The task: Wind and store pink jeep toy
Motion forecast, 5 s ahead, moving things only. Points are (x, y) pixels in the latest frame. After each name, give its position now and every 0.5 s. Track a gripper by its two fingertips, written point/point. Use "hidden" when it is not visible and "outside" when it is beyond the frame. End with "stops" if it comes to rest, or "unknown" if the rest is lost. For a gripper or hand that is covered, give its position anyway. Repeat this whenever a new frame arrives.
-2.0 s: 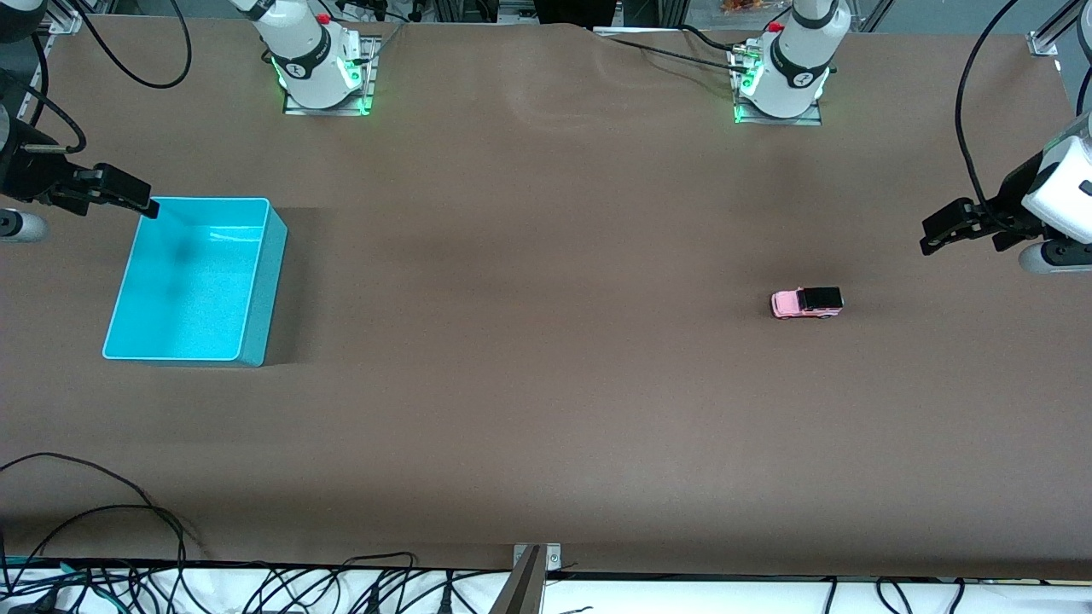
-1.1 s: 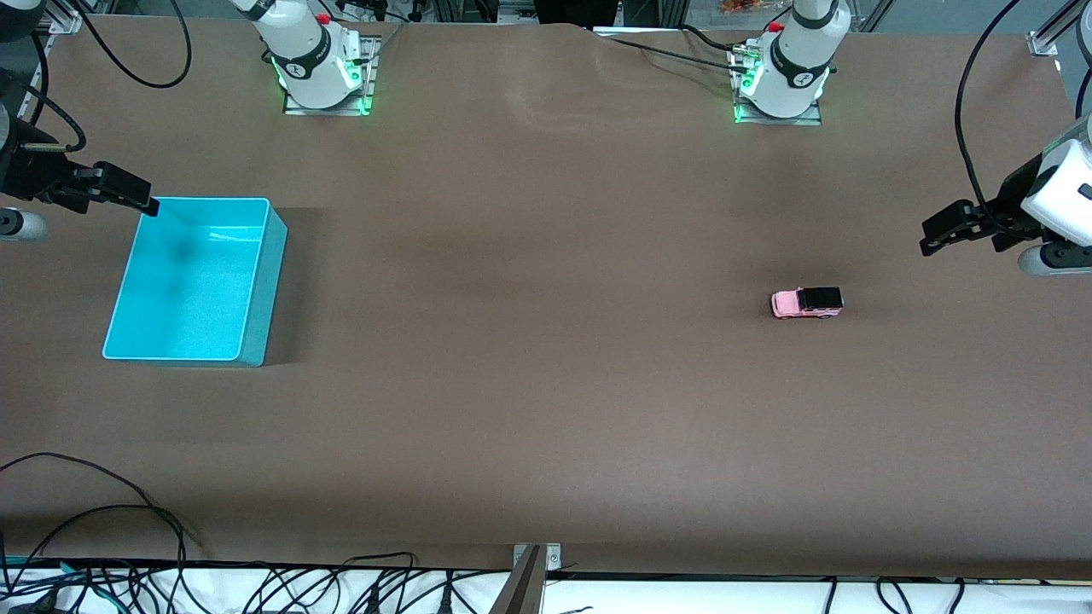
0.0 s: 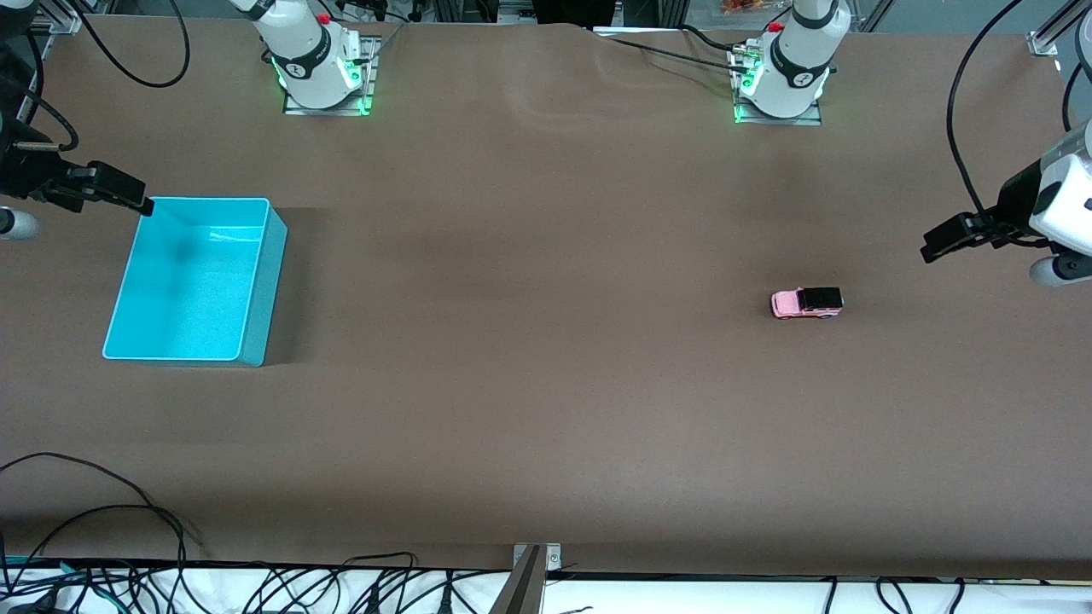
pink toy jeep: (807, 302) (807, 302) (807, 302) (807, 302) (807, 302) (807, 302) (807, 302) (798, 303) (771, 300) (751, 296) (761, 297)
robot's left gripper: (927, 255)/(989, 242) (902, 285)/(939, 241) (878, 316)/(889, 265) (855, 322)/(852, 275) (838, 318)/(833, 274) (826, 323)/(819, 281) (807, 315)/(804, 286) (807, 315)/(803, 293) (766, 310)/(763, 288) (748, 307)/(746, 285) (755, 308)/(753, 286)

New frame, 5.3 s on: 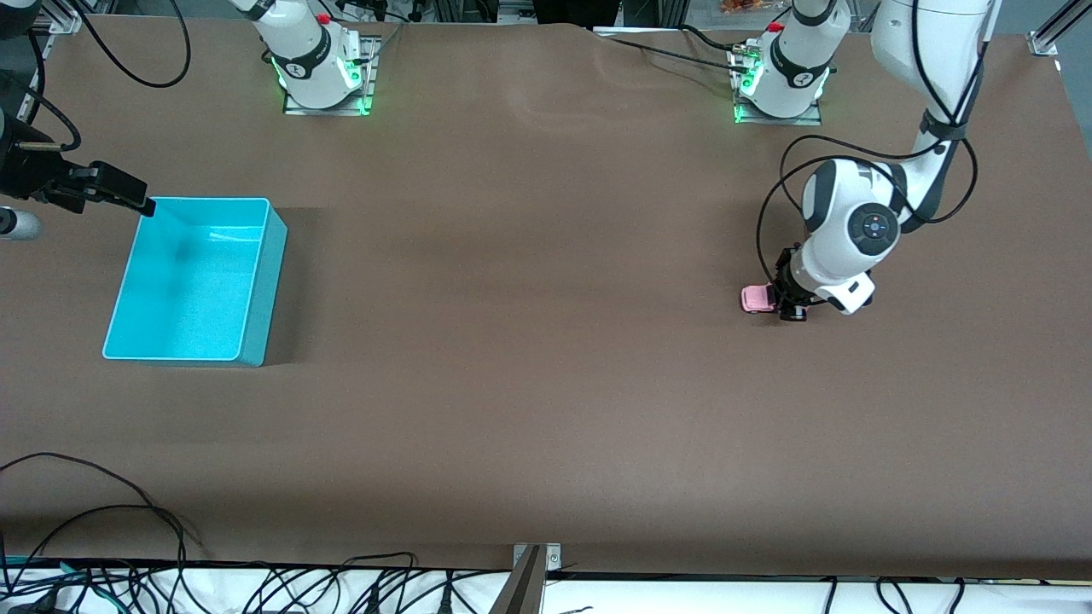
pink toy jeep: (776, 298) (826, 302) (869, 304) (864, 310) (823, 317) (784, 317) (771, 319) (792, 321) (825, 322) (867, 322) (888, 321)
robot's left gripper: (775, 310)/(774, 288) (829, 314)/(826, 291) (872, 314)/(869, 292) (869, 322)/(867, 299) (819, 330)/(817, 306) (780, 329)/(779, 305) (770, 332)/(768, 309) (785, 333)/(783, 310) (825, 335)/(823, 312) (869, 335)/(867, 312) (898, 333)/(897, 311)

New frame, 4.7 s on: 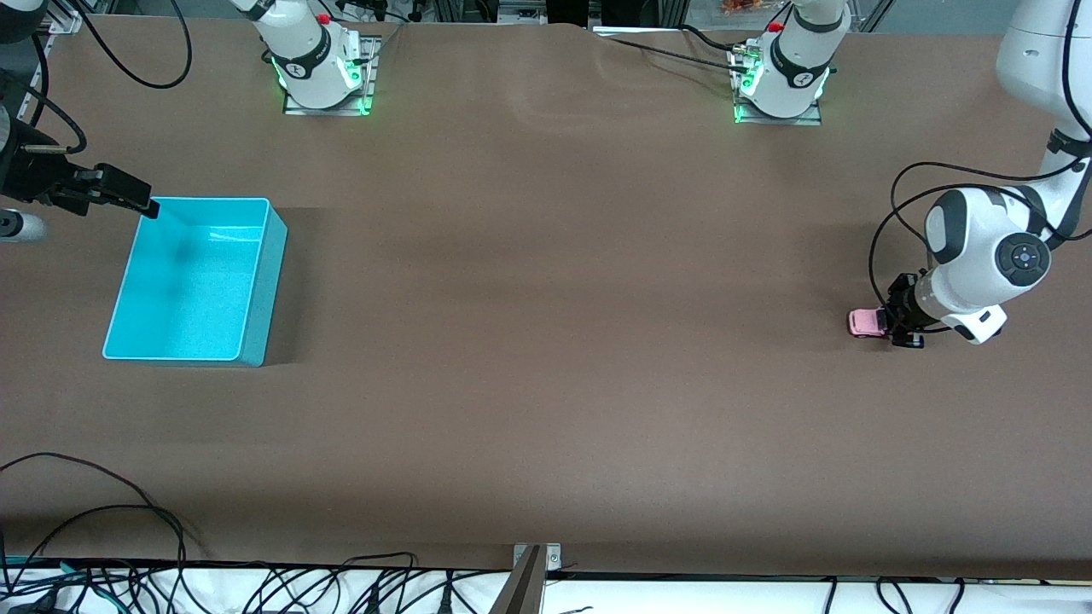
pink toy jeep: (886, 322) (890, 320) (876, 318) (821, 315) (719, 308) (583, 297) (428, 285) (311, 273) (304, 271) stops
robot's left gripper: (885, 334)/(884, 312) (896, 333)/(894, 303) (926, 337)/(927, 293) (957, 344)/(964, 296) (1005, 342)/(1031, 296) (1016, 326)/(1074, 299) (996, 299)/(1065, 289) (982, 277)/(1052, 271) (980, 277)/(1049, 270) (991, 273)/(1061, 265) (998, 272)/(1068, 264)

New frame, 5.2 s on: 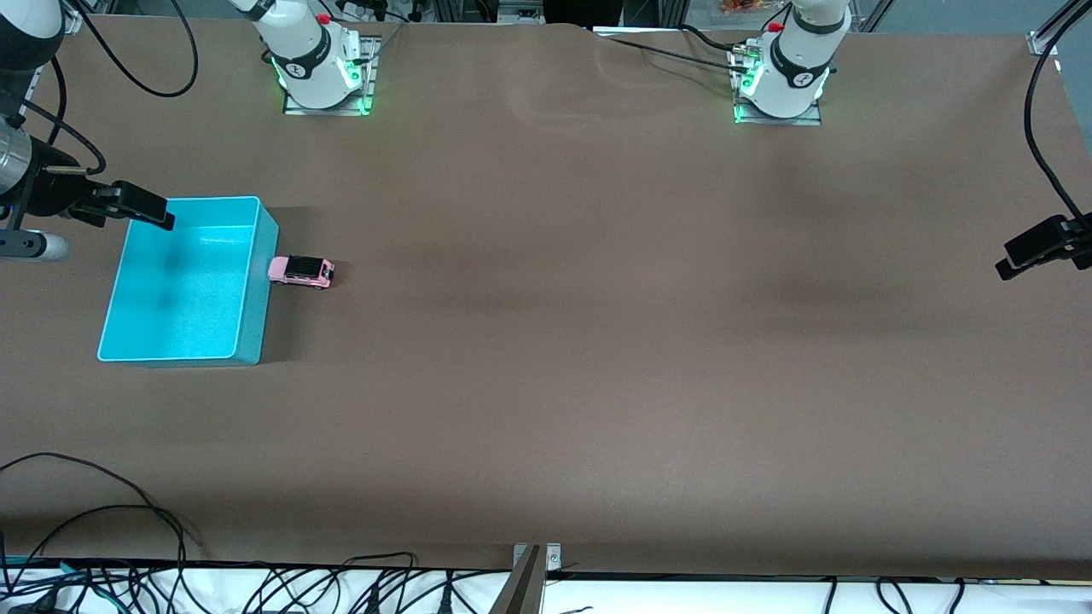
robot's left gripper: (1003, 271)/(1073, 262) (999, 255)/(1070, 244) (992, 245)/(1064, 234) (986, 244)/(1055, 234) (982, 241)/(1052, 232) (963, 237)/(1031, 229) (959, 239)/(1027, 231) stops
robot's right gripper: (106, 220)/(168, 223) (118, 226)/(178, 229) (156, 232)/(210, 235) (190, 234)/(241, 237) (221, 240)/(269, 242) (250, 239)/(294, 244) (270, 236)/(306, 254) (288, 235)/(308, 268) (300, 245)/(305, 282) (306, 249)/(307, 286) (309, 261)/(308, 281)

